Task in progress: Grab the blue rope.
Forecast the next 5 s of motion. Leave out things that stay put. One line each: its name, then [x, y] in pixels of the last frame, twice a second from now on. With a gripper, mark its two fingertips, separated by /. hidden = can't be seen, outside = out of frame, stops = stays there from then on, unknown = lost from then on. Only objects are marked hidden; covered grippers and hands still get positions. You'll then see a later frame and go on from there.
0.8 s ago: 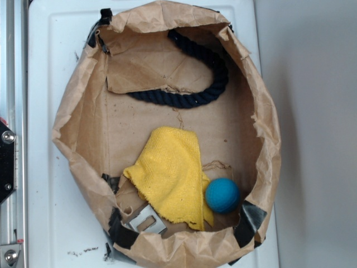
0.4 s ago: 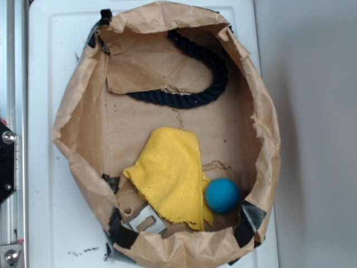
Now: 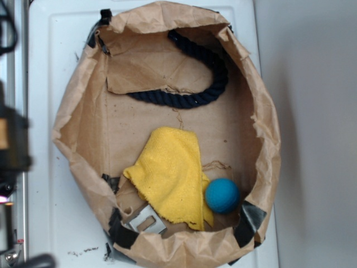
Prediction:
black robot gripper: outside [120, 151]/[131, 56] [134, 148]/[145, 58] [143, 143]/[153, 62] [166, 142]/[174, 67] [188, 139]/[191, 68] [206, 134]/[202, 66] [221, 128]/[211, 66] [220, 122]/[211, 73] [220, 116]/[212, 80] [214, 114]/[207, 84]

